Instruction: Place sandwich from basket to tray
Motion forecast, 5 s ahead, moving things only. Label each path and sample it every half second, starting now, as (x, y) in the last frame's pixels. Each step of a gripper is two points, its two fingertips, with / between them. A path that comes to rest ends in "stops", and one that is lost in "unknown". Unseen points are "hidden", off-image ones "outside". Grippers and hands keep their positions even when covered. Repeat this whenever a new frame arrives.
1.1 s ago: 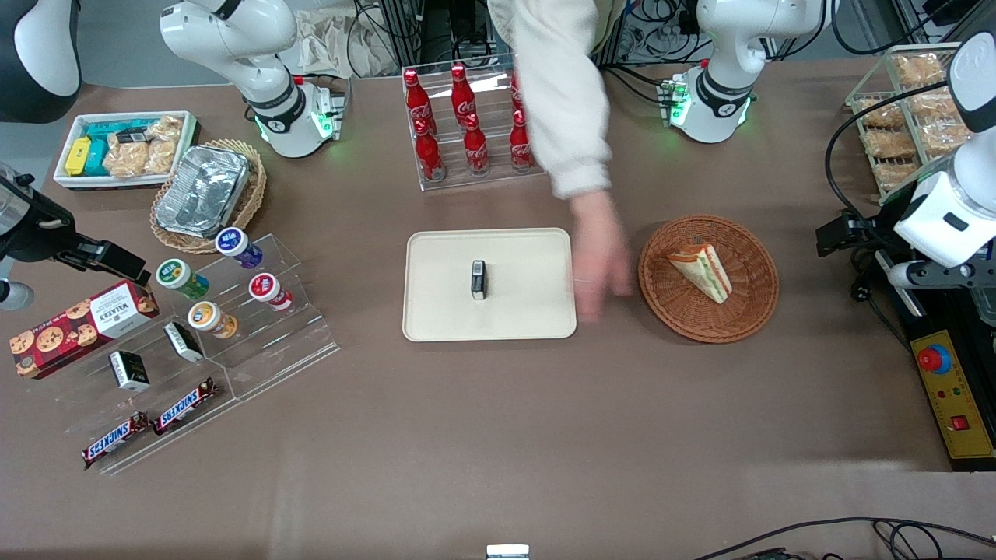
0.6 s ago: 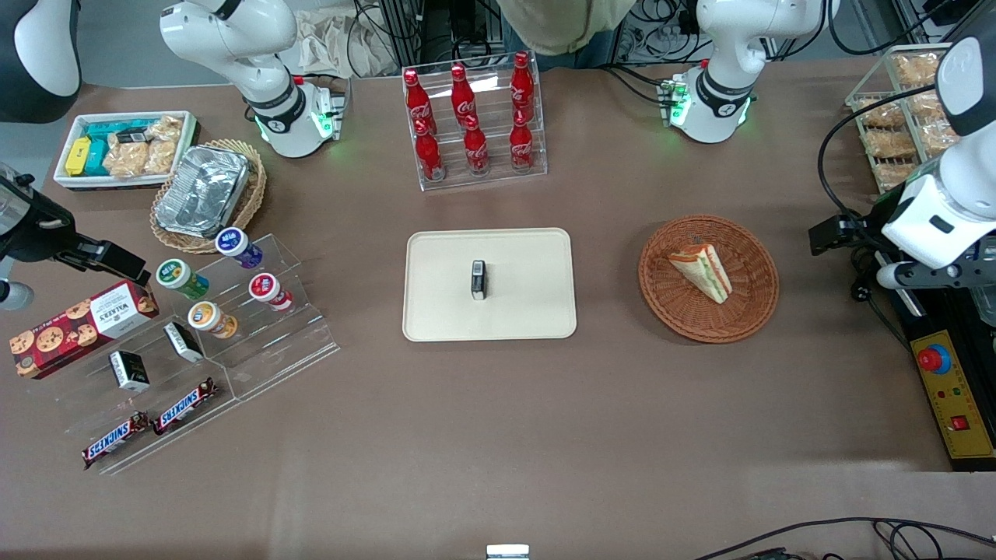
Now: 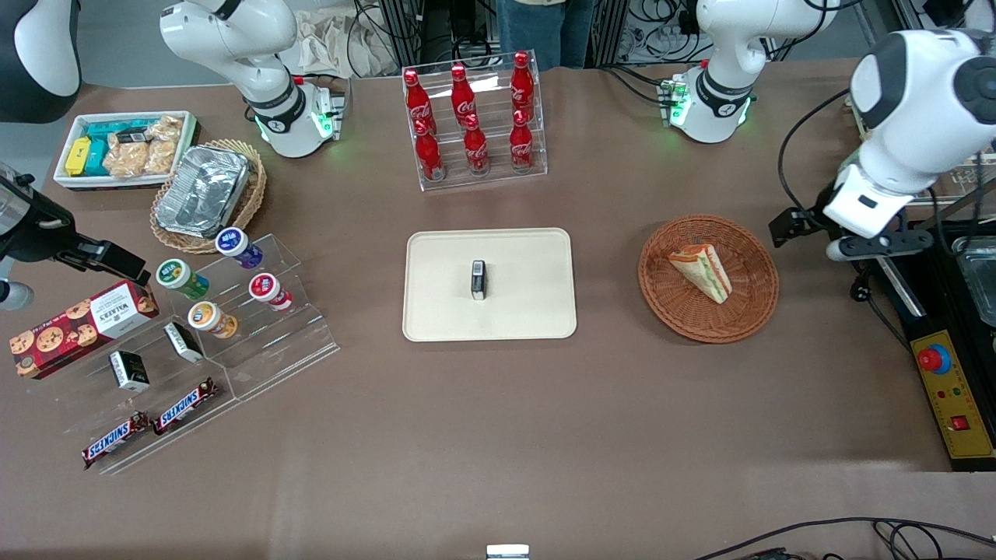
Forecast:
wrapped triangular sandwich: (702, 271) (702, 271) (702, 271) (702, 272) (701, 275) (718, 278) (773, 271) (820, 250) (828, 239) (776, 245) (697, 257)
gripper: (777, 243)/(827, 238) (734, 247)/(774, 229) (707, 273)/(739, 249) (689, 282)/(718, 257) (688, 276)/(708, 259) (704, 271)/(713, 264) (774, 264)/(781, 261) (818, 235)/(827, 233) (834, 223)/(843, 221) (782, 225)/(791, 223) (697, 232)/(706, 232)

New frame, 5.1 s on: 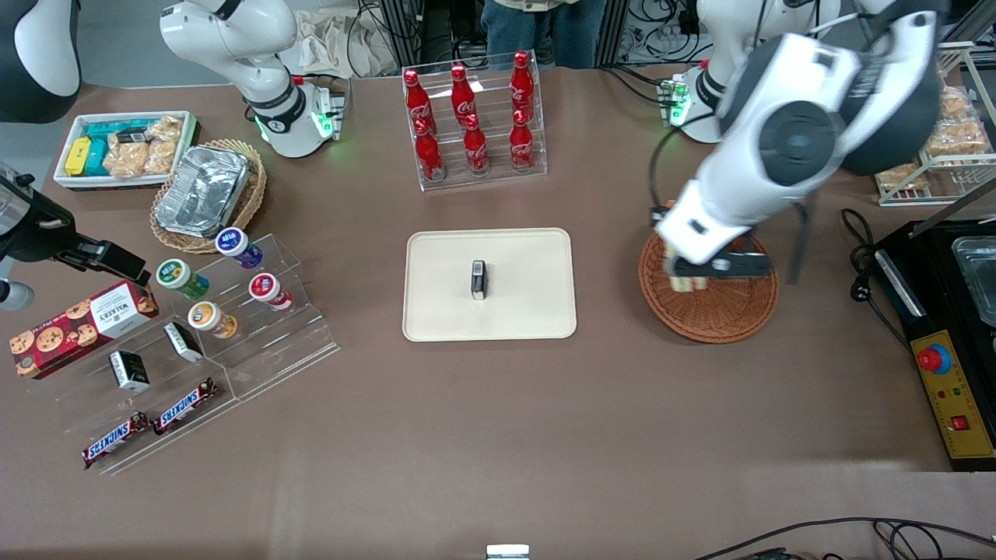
wrapped triangular sandwich: (680, 260) (607, 274) (568, 282) (556, 287) (543, 291) stops
gripper: (675, 229)/(684, 229) (589, 243)/(597, 244) (549, 265)/(556, 266) (538, 274)/(545, 275) (536, 277)/(563, 280) (606, 276)/(654, 283) (733, 257)/(789, 273) (817, 245)/(884, 256) (838, 247)/(906, 256) (842, 239)/(910, 246) (840, 240)/(904, 239)

